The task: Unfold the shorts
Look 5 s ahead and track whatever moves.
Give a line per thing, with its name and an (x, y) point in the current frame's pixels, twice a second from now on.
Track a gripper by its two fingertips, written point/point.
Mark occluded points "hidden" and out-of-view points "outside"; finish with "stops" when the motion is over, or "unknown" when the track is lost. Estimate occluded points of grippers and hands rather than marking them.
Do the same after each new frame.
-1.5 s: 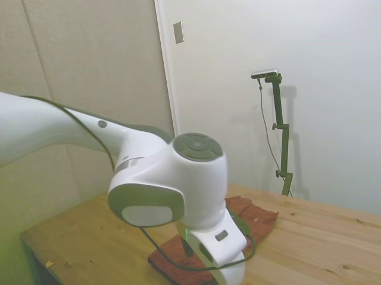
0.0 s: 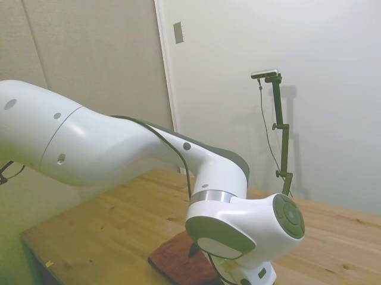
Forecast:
rust-red shorts: (214, 240) (214, 240) (214, 240) (212, 239) (209, 238) (199, 237) (181, 237) (161, 241) stops
gripper: outside/(192, 257) (195, 280)/(183, 262) (191, 274)/(187, 268) (191, 263)/(191, 263) (188, 234)/(188, 234) (159, 205)/(159, 205) (115, 217)/(115, 217) (93, 232)/(93, 232) (117, 220)/(106, 216) (187, 214)/(168, 205) (203, 223)/(191, 209)

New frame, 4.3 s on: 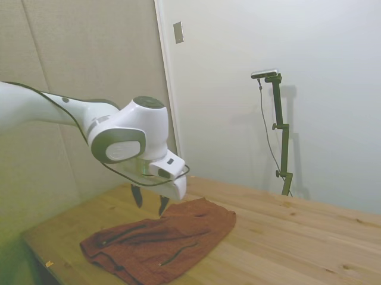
rust-red shorts: (161, 242) (161, 242) (161, 242) (161, 242) (161, 242) (161, 242) (161, 242) (161, 242) (161, 241) (162, 239) (164, 235)
gripper: (161, 212)/(145, 205) (207, 219)/(190, 206) (186, 214)/(178, 200) (185, 217)/(177, 203) (185, 231)/(175, 217) (183, 234)/(172, 220) (180, 233)/(173, 225) (178, 227)/(175, 225) (181, 219)/(181, 219) (181, 203)/(181, 203) (174, 190)/(174, 190)

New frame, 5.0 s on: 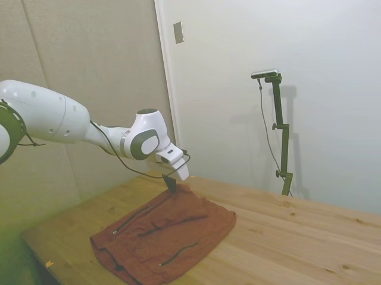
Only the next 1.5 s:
gripper: (174, 190)/(174, 190) (160, 184)/(160, 184) (158, 188)/(158, 188) (152, 185)/(146, 184)

